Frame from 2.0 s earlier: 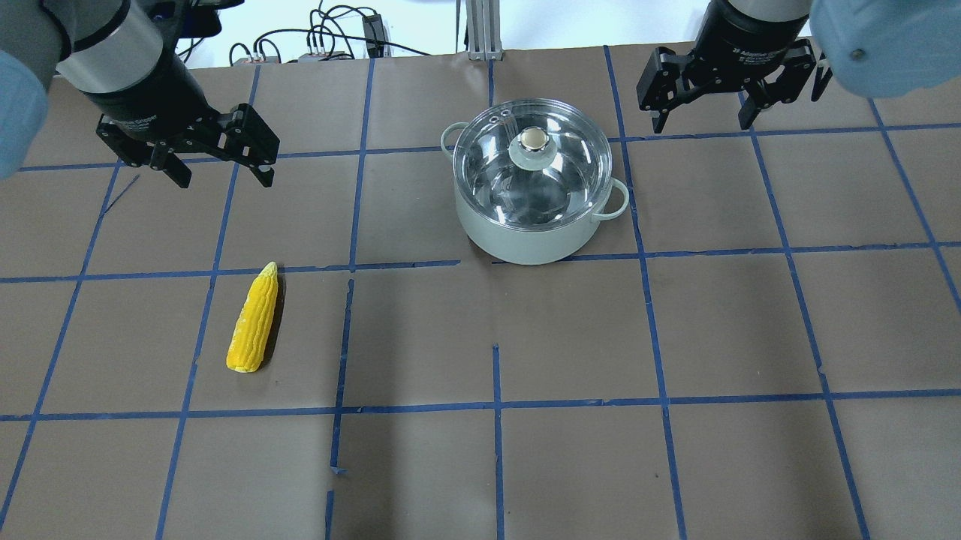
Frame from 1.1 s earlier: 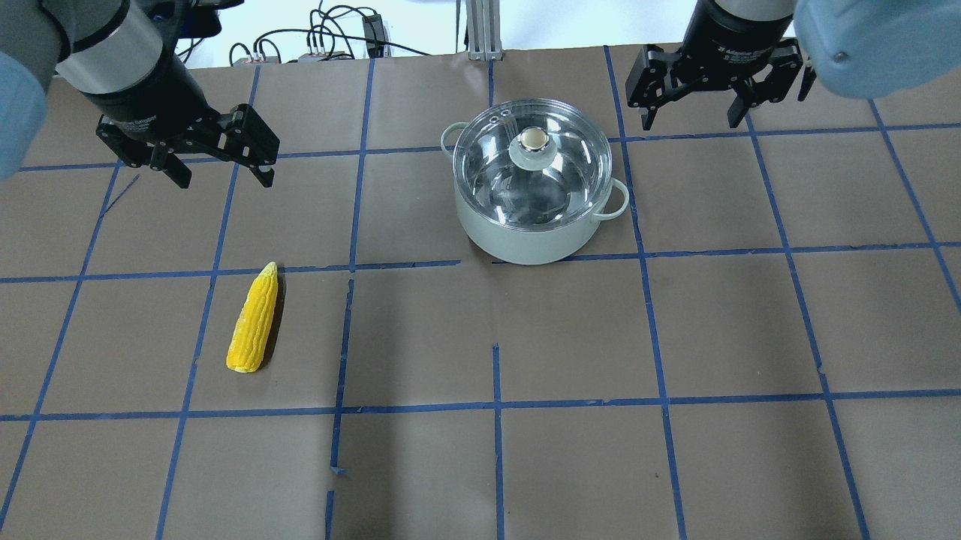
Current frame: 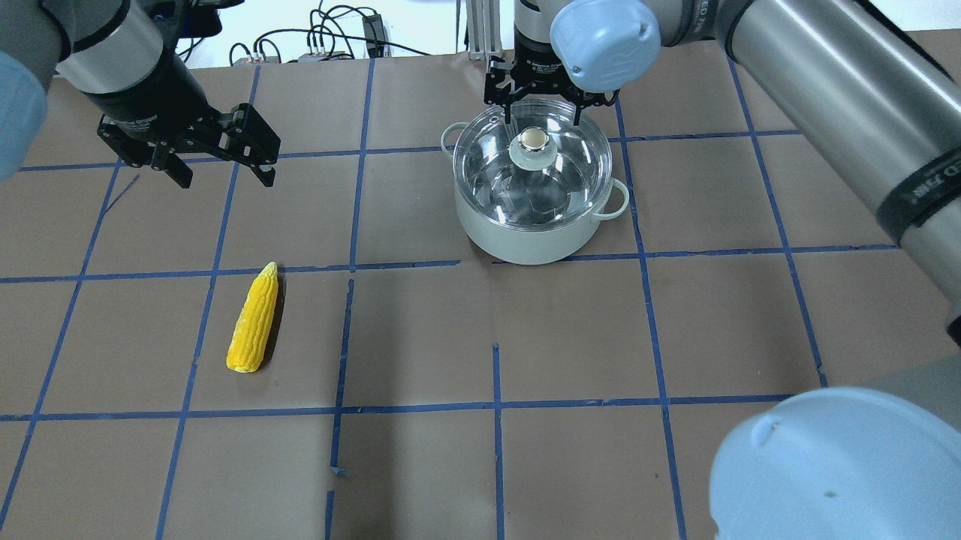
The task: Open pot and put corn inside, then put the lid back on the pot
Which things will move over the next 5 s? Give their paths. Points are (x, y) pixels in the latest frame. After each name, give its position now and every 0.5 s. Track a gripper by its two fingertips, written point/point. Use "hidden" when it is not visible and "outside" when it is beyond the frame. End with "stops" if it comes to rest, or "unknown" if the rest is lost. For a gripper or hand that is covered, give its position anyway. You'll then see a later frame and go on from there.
glass pot lid: (533, 164) (533, 164) (533, 164) (533, 164) (534, 159) (564, 150) (646, 145) (672, 159) (678, 179) (682, 193) (681, 193)
robot's left gripper: (192, 181)/(269, 179) (193, 182)/(269, 180) (193, 182)/(269, 180) (193, 182)/(269, 180) (194, 182)/(270, 180) (194, 183)/(270, 182) (186, 232)/(255, 233) (195, 302)/(253, 300) (222, 318)/(275, 319) (233, 321)/(280, 323) (242, 324)/(266, 326)
robot's right gripper: (513, 119)/(575, 121) (508, 133)/(568, 133) (509, 140)/(565, 139) (513, 141)/(557, 140) (518, 138)/(550, 138) (531, 112)/(566, 111) (619, 96)/(661, 95) (681, 151)/(725, 151) (669, 159)/(711, 161) stops

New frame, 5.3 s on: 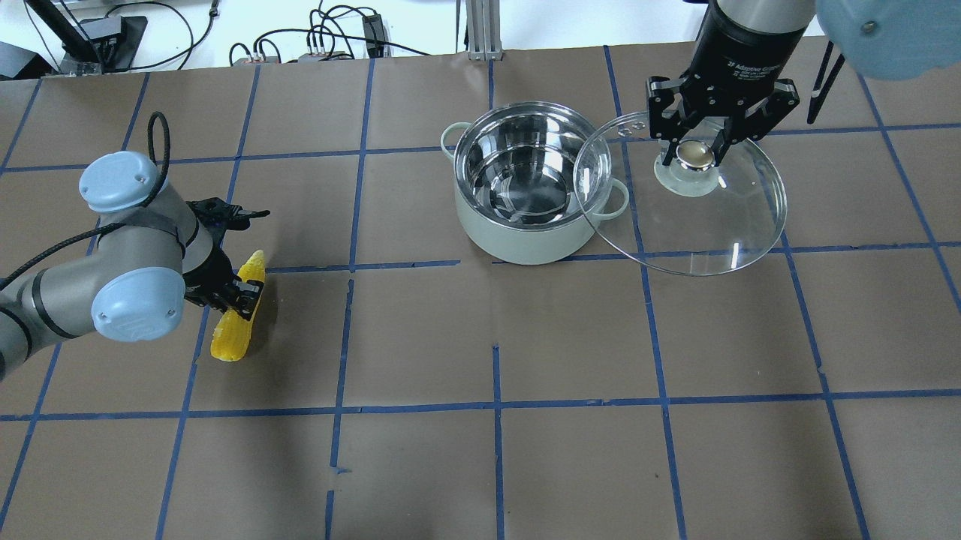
glass pot lid: (680, 193) (682, 192) (682, 192) (686, 192) (701, 193) (715, 193) (712, 193) (699, 190) (635, 174) (551, 154) (534, 158)
yellow corn cob: (239, 307) (270, 262) (346, 193) (440, 150) (478, 148) (512, 149) (515, 168) (518, 183) stops
robot's left gripper: (233, 313)/(250, 315) (260, 272)/(274, 273) (339, 198)/(354, 196) (435, 145)/(447, 141) (493, 133)/(505, 129) (493, 150)/(528, 139) (472, 144)/(529, 127) (348, 126)/(411, 120) (216, 170)/(289, 164) (213, 175)/(291, 173) (185, 167)/(263, 167)
robot's right gripper: (667, 160)/(709, 162) (668, 160)/(710, 162) (668, 159)/(710, 161) (673, 160)/(715, 161) (694, 158)/(736, 159) (701, 161)/(743, 163) (701, 162)/(743, 164) (695, 160)/(737, 162) (619, 142)/(660, 143) (542, 126)/(577, 126) (520, 132)/(553, 131)

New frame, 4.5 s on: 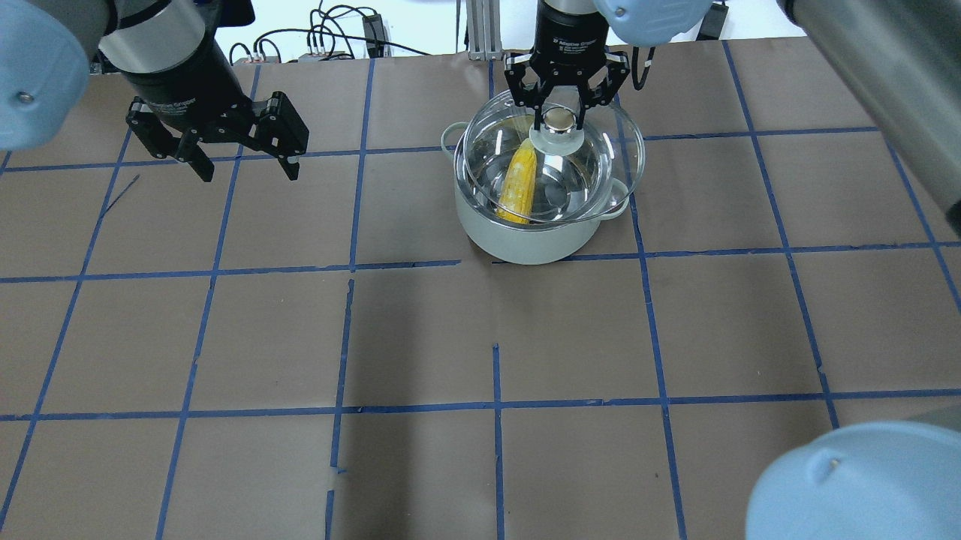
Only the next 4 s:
glass pot lid: (551, 154) (534, 158) stops
robot's left gripper: (213, 175)/(291, 173) (185, 167)/(263, 167) (189, 173)/(268, 167) stops
robot's right gripper: (542, 126)/(577, 126) (520, 132)/(553, 131) (516, 139)/(548, 139) (516, 141)/(548, 140) (512, 133)/(553, 132) (510, 113)/(559, 112) (573, 75)/(643, 75) (641, 118)/(717, 120) (647, 140)/(723, 143)

